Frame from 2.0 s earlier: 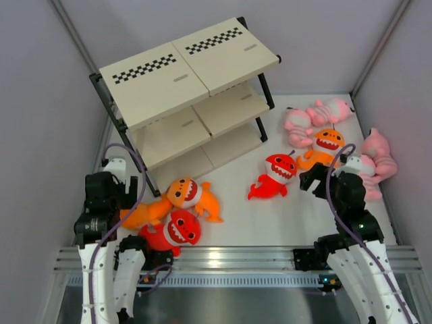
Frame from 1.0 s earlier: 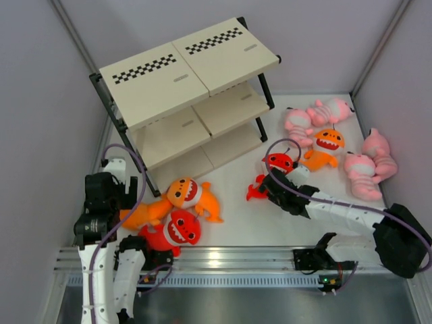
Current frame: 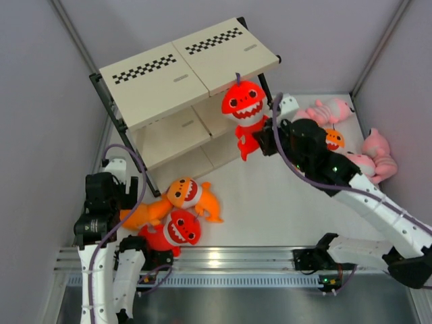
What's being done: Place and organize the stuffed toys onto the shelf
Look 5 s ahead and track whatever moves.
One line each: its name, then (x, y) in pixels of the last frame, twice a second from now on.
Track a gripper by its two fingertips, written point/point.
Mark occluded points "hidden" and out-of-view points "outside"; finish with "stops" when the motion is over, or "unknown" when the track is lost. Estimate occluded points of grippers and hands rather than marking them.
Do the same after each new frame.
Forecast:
red shark plush: (245, 113) (238, 104) (233, 100) (229, 96) (226, 101) (230, 82) (234, 86) stops
red shark plush: (173, 232) (173, 232) (173, 232) (173, 232) (173, 232) (173, 232) (173, 232) (173, 232) (172, 233) (173, 214) (171, 187)
robot's left gripper: (100, 194)/(129, 195) (100, 194)/(129, 195) (100, 194)/(129, 195) (100, 194)/(129, 195) (100, 194)/(129, 195) (122, 194)/(145, 209) (135, 192)/(151, 215) (139, 190)/(155, 213) (144, 190)/(159, 213) (150, 179)/(165, 207) (159, 183)/(168, 202)
robot's right gripper: (256, 133)/(256, 133) (245, 131)/(245, 131) (239, 105)/(244, 104) (237, 104)/(254, 103) (241, 116)/(243, 116) (232, 96)/(243, 98) (239, 137)/(256, 132) (194, 239)/(203, 221) (192, 231)/(192, 231) (197, 205)/(197, 205) (188, 179)/(188, 179)

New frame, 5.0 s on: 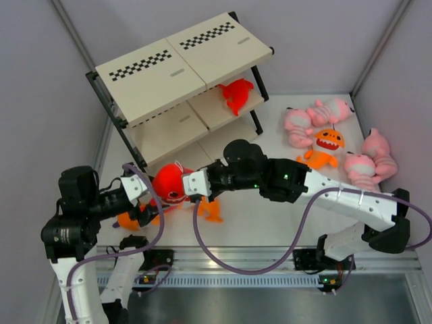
red shark plush: (171, 187) (171, 187) (167, 155) (169, 151) (220, 144) (213, 155) (203, 125) (187, 115) (171, 120) (172, 122) (174, 114)
robot's left gripper: (158, 181)/(169, 205) (162, 183)/(163, 183) (155, 152)/(156, 152) (157, 150)/(157, 150) (110, 148)/(142, 156) (92, 173)/(124, 177) stops
robot's right gripper: (188, 179)/(188, 178) (197, 186)/(202, 154) (182, 189)/(198, 171) (183, 173)/(183, 173) (235, 163)/(235, 162) (230, 178)/(230, 178) (216, 138)/(217, 138) (198, 129)/(198, 129) (185, 129)/(196, 125) (190, 138)/(197, 137) (185, 132)/(185, 132)

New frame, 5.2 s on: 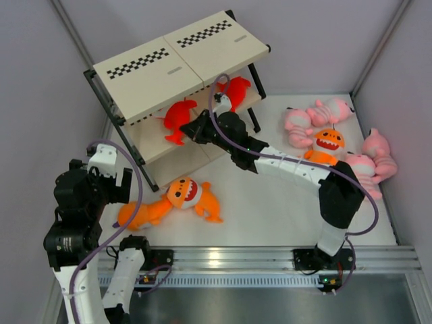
orange shark plush: (194, 198) (194, 198) (194, 198) (194, 198) (196, 198) (223, 153) (230, 81) (225, 25) (221, 23) (218, 29) (218, 31)
robot's left gripper: (93, 175)/(125, 180) (93, 175)/(125, 180) (95, 187)/(125, 192) (95, 206)/(124, 209) (99, 206)/(127, 209) (99, 204)/(127, 207) (99, 201)/(127, 204) (100, 200)/(128, 203) stops
robot's right gripper: (181, 128)/(181, 128) (177, 127)/(189, 129) (215, 154)/(233, 147) (218, 216)/(232, 206) (214, 207)/(214, 207) (242, 177)/(242, 176) (255, 84)/(255, 84) (235, 49)/(236, 49) (235, 44)/(235, 44) (229, 50)/(245, 52) (320, 68)/(349, 76)

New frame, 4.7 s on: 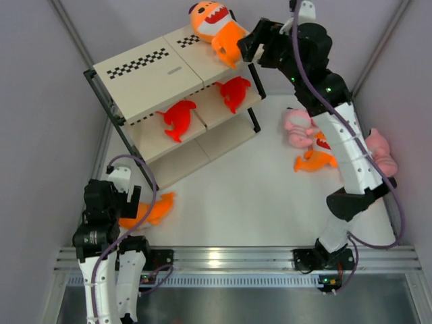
orange shark plush: (323, 149) (323, 149) (323, 149) (328, 150) (340, 125) (294, 97) (223, 55) (178, 35) (175, 43) (173, 51) (172, 52)
robot's left gripper: (102, 198)/(130, 202) (101, 198)/(130, 202) (101, 198)/(129, 202) (101, 198)/(129, 202) (123, 186)/(148, 199) (141, 173)/(163, 195) (139, 177)/(161, 197) (139, 179)/(161, 199) (139, 182)/(161, 201) (139, 183)/(161, 202) (129, 184)/(153, 198)
robot's right gripper: (240, 42)/(264, 45) (324, 112)/(349, 123) (318, 159)/(333, 171) (318, 165)/(320, 168) (346, 144)/(346, 144) (306, 119)/(306, 119) (243, 51)/(243, 51) (189, 58)/(189, 58) (186, 63)/(188, 63) (188, 64)/(192, 64) (194, 68)/(205, 64)

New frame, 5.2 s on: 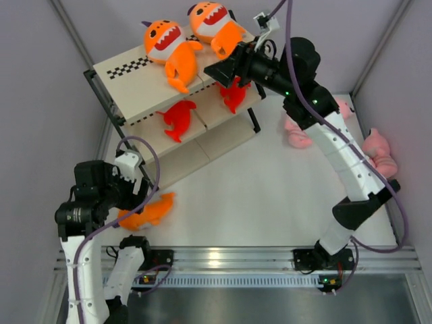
orange shark plush: (144, 213) (144, 213) (145, 213) (152, 200) (163, 191) (163, 188) (164, 188) (170, 197) (176, 203) (171, 179) (164, 101)
robot's left gripper: (123, 188)/(147, 198) (118, 204)/(141, 210) (130, 210)/(136, 212) (138, 196)/(138, 196) (149, 189)/(150, 189) (150, 189)/(150, 189) (150, 190)/(151, 190) (151, 190)/(151, 190) (131, 179)/(152, 197) (61, 180)/(96, 184) (56, 184)/(91, 183)
robot's right gripper: (204, 69)/(217, 63) (246, 109)/(259, 90) (252, 130)/(264, 108) (246, 154)/(253, 134) (212, 204)/(208, 177) (192, 195)/(185, 176) (188, 184)/(184, 163) (185, 191)/(183, 186) (198, 197)/(198, 196) (194, 193)/(194, 192) (204, 117)/(205, 116)

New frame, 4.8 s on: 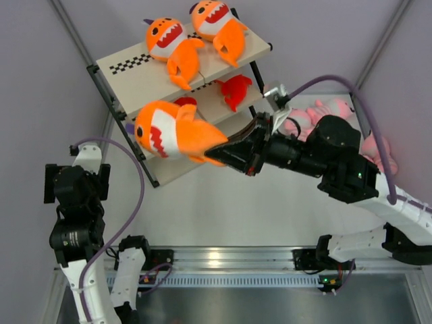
orange shark plush: (176, 133) (147, 61) (139, 59) (138, 59) (141, 66) stops
pink striped plush: (331, 111) (331, 111) (331, 111) (331, 111) (331, 111) (331, 111) (331, 111) (331, 111) (331, 111) (331, 111) (338, 104)
robot's left gripper: (54, 183)/(90, 182) (63, 186)/(97, 184) (70, 186)/(104, 186) (72, 186)/(105, 186) (77, 185)/(110, 186) (103, 144)/(136, 163) (115, 108)/(144, 123) (96, 123)/(130, 134) (79, 167)/(114, 171) (80, 179)/(113, 182) (78, 179)/(110, 182)
robot's right gripper: (206, 150)/(207, 150) (161, 81)/(162, 81) (147, 71)/(147, 72) (143, 65)/(147, 77) (145, 69)/(152, 89) (149, 76)/(157, 96) (176, 103)/(186, 119) (287, 141)/(311, 147) (318, 137)/(337, 151) (322, 114)/(333, 128) (326, 122)/(326, 122)

